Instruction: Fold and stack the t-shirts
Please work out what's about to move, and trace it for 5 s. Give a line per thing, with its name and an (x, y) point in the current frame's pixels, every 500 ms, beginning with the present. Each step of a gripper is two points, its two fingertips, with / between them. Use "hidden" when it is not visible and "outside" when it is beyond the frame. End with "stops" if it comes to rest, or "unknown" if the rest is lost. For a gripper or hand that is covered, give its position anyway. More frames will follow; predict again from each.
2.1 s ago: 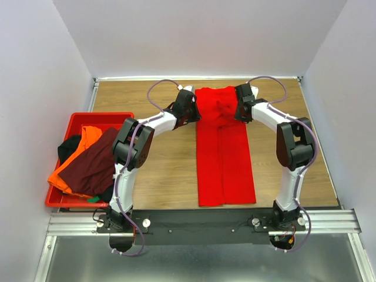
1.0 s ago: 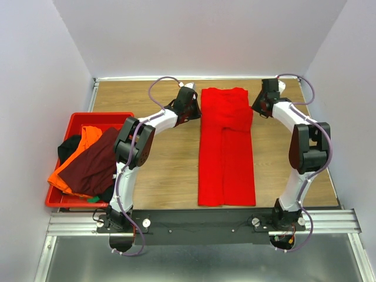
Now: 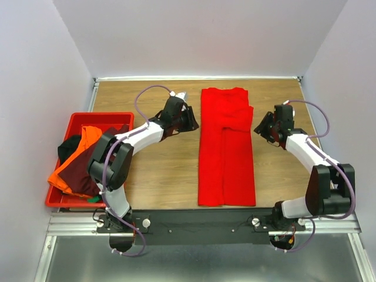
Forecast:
red t-shirt: (226, 148) (226, 148) (225, 147) (215, 139) (206, 133) (206, 133) (206, 133) (206, 133) (206, 133) (206, 134) (205, 137)
robot's left gripper: (192, 127)/(198, 126) (200, 120)/(207, 120) (202, 111)/(205, 111) (194, 106)/(194, 106) (176, 96)/(181, 95) (171, 123)/(176, 122) (179, 167)/(187, 164) (181, 178)/(189, 176) (185, 182)/(190, 181) (189, 181)/(189, 181) (182, 186)/(182, 186)
robot's right gripper: (255, 130)/(262, 135) (247, 133)/(255, 137) (247, 125)/(254, 130) (240, 118)/(248, 122) (232, 121)/(240, 126) (236, 149)/(246, 154) (236, 169)/(244, 173) (234, 171)/(240, 173) (234, 173)/(239, 175) (233, 178)/(233, 178) (226, 190)/(226, 190)

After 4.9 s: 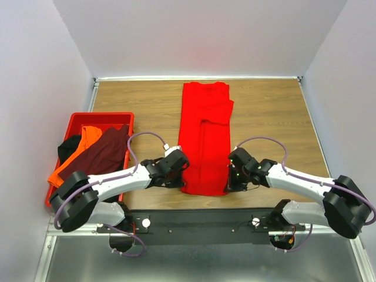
red t-shirt: (205, 139) (205, 129) (205, 122) stops
robot's left gripper: (183, 185)/(183, 185) (184, 159)/(184, 159) (188, 132)/(188, 132) (187, 122)/(187, 122) (185, 121)/(185, 121) (179, 116)/(187, 114) (185, 118)/(185, 118) (190, 117)/(190, 117) (182, 117)/(182, 117) (183, 107)/(183, 107) (190, 116)/(190, 116)
robot's right gripper: (225, 190)/(225, 190) (216, 161)/(216, 161) (219, 138)/(219, 138) (221, 129)/(221, 129) (224, 126)/(224, 126) (220, 121)/(230, 124) (214, 122)/(221, 124) (211, 121)/(217, 122) (216, 120)/(223, 121) (215, 115)/(221, 116) (202, 119)/(208, 119)

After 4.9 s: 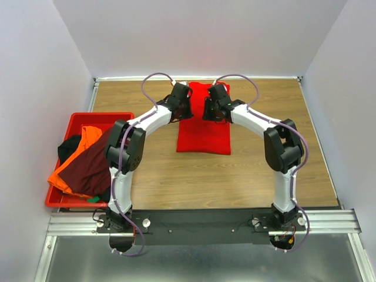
robot's left gripper: (190, 115)/(190, 115) (187, 117)/(187, 117) (186, 117)/(186, 117) (186, 117)/(186, 117) (185, 113)/(185, 113) (177, 108)/(177, 108) (180, 117)/(180, 117) (178, 117)/(179, 117) (168, 132)/(174, 131) (171, 142)/(177, 141) (170, 146)/(176, 144)
robot's right gripper: (204, 118)/(210, 118) (202, 120)/(209, 121) (213, 120)/(219, 121) (221, 121)/(227, 122) (222, 120)/(229, 121) (226, 122)/(232, 124) (228, 144)/(235, 146) (228, 148)/(235, 150) (226, 151)/(233, 154) (224, 147)/(230, 150) (224, 148)/(230, 151)

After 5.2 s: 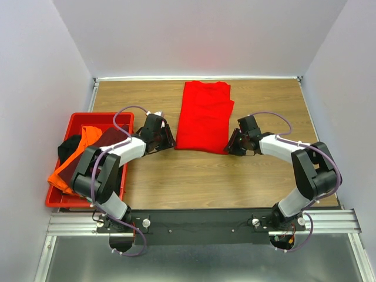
red t-shirt: (204, 118) (204, 118) (205, 120) (205, 138) (205, 140) (205, 134) (204, 128) (205, 121) stops
robot's left gripper: (170, 146)/(176, 144) (175, 145)/(180, 144) (181, 146)/(181, 146) (181, 171)/(181, 171) (181, 165)/(181, 165) (179, 143)/(179, 143) (184, 121)/(184, 121) (185, 96)/(195, 92) (184, 94)/(184, 94) (194, 97)/(194, 97) (189, 103)/(189, 103)
robot's right gripper: (224, 150)/(229, 152) (224, 150)/(228, 152) (225, 152)/(225, 152) (228, 172)/(228, 172) (234, 172)/(234, 172) (230, 149)/(230, 149) (227, 126)/(227, 126) (225, 105)/(230, 108) (226, 104)/(232, 107) (219, 106)/(223, 108) (224, 105)/(229, 107)

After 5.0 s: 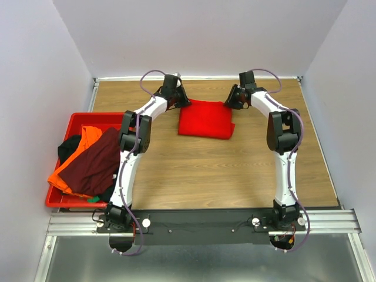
red t-shirt: (206, 119) (207, 119) (208, 119) (208, 119) (208, 118) (207, 115) (222, 109) (240, 103) (268, 96) (272, 94) (278, 94)
robot's left gripper: (189, 103)/(189, 103) (182, 98)/(182, 98) (175, 94)/(176, 94) (185, 112)/(186, 112) (185, 113)/(185, 113) (181, 102)/(182, 102) (171, 106)/(172, 105) (167, 108)/(168, 107) (166, 108)/(168, 108) (167, 104)/(168, 104) (168, 104)/(169, 104)
robot's right gripper: (224, 105)/(229, 107) (224, 105)/(229, 107) (228, 106)/(239, 112) (231, 126)/(243, 132) (228, 126)/(235, 131) (228, 122)/(228, 122) (234, 114)/(234, 114) (259, 101)/(259, 101) (290, 94)/(290, 94) (294, 95)/(294, 95) (299, 94)/(300, 95)

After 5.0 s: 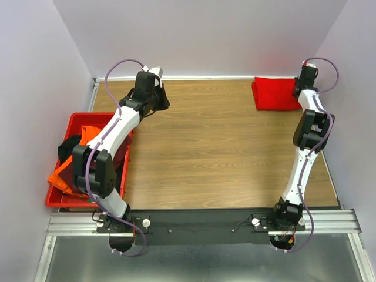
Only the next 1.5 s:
robot's left gripper: (168, 104)/(169, 104) (168, 103)/(168, 103) (163, 110)/(163, 110) (168, 115)/(169, 115)
robot's right gripper: (299, 94)/(299, 94) (289, 94)/(305, 99) (226, 106)/(243, 108) (225, 118)/(241, 120)

